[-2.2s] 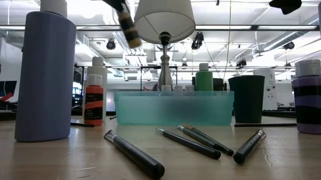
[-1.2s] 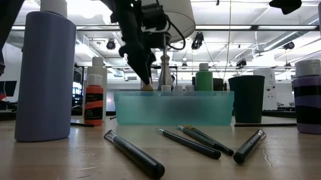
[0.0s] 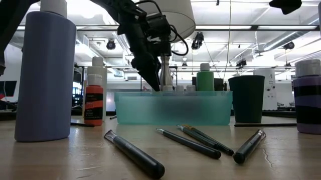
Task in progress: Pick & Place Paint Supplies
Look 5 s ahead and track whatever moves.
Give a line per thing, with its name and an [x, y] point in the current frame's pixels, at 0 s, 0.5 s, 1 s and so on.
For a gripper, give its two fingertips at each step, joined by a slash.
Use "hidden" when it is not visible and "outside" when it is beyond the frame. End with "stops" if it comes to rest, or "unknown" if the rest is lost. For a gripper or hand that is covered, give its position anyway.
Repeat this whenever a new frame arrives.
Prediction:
robot's left gripper: [159, 84]/[158, 84] [159, 84]/[158, 84] [161, 83]/[158, 84] [163, 67]/[161, 67] [149, 36]/[146, 31] [114, 25]/[106, 18] [93, 43]/[84, 36] [97, 49]/[90, 44] [102, 52]/[96, 47] [102, 61]/[98, 56] [103, 60]/[98, 57]

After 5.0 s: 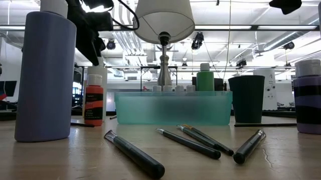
large white paint bottle: [96, 91] [96, 91] [96, 91] [99, 86] [108, 70] [122, 50] [135, 68] [140, 83] [141, 88] [142, 93] [144, 93]
robot's left gripper: [103, 60]/[98, 57] [102, 59]/[100, 57] [102, 59]/[100, 57] [103, 56]/[100, 54] [108, 39]/[106, 36] [122, 21]/[121, 18] [137, 41]/[135, 39] [143, 53]/[141, 52] [146, 60]/[144, 60] [145, 64]/[144, 63] [146, 66]/[146, 66]

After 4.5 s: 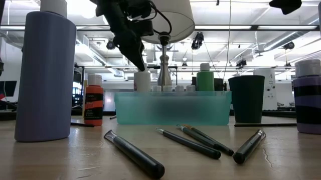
robot's left gripper: [145, 64]/[144, 63] [146, 66]/[146, 66] [148, 65]/[147, 64] [147, 62]/[146, 63] [153, 20]/[151, 15] [149, 27]/[144, 23] [140, 57]/[140, 57] [131, 79]/[131, 79] [125, 84]/[125, 84] [128, 87]/[128, 87] [122, 88]/[122, 88]

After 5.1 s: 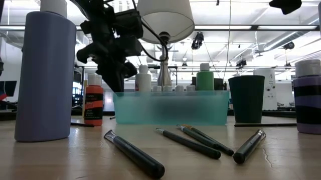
robot's left gripper: [120, 87]/[120, 87] [117, 84]/[117, 84] [116, 79]/[116, 79] [135, 49]/[135, 49] [134, 17]/[134, 17] [122, 24]/[123, 24] [124, 24]/[124, 23] [125, 4]/[125, 4] outside [102, 24]/[103, 24] [89, 39]/[97, 37]

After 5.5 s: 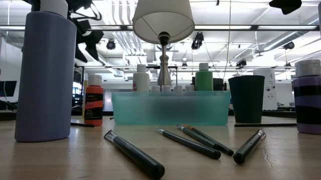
large yellow paint bottle: [90, 96] [90, 96] [90, 96] [89, 96] [89, 96] [89, 96] [89, 96] [95, 90] [99, 79] [110, 49] [123, 45]
robot's left gripper: [87, 54]/[98, 52] [89, 62]/[101, 61] [87, 69]/[98, 69] [88, 71]/[99, 72] [90, 72]/[96, 73] [91, 73]/[96, 74] [94, 71]/[99, 71] [102, 66]/[104, 65] [105, 59]/[105, 56] [114, 17]/[113, 12] [131, 15]/[129, 10]

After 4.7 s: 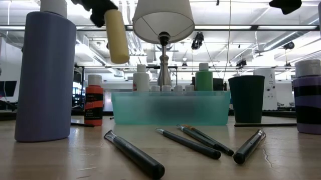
large yellow paint bottle: [116, 33] [127, 53] [136, 68] [139, 82] [136, 91] stops
robot's left gripper: [121, 7]/[119, 1] [135, 26]/[133, 22] [143, 39]/[142, 36] [146, 50]/[144, 48] [143, 58]/[142, 57] [142, 62]/[141, 61] [142, 50]/[141, 49] [137, 12]/[138, 9] [112, 34]/[118, 34] [103, 73]/[112, 70] [116, 81]/[125, 78]

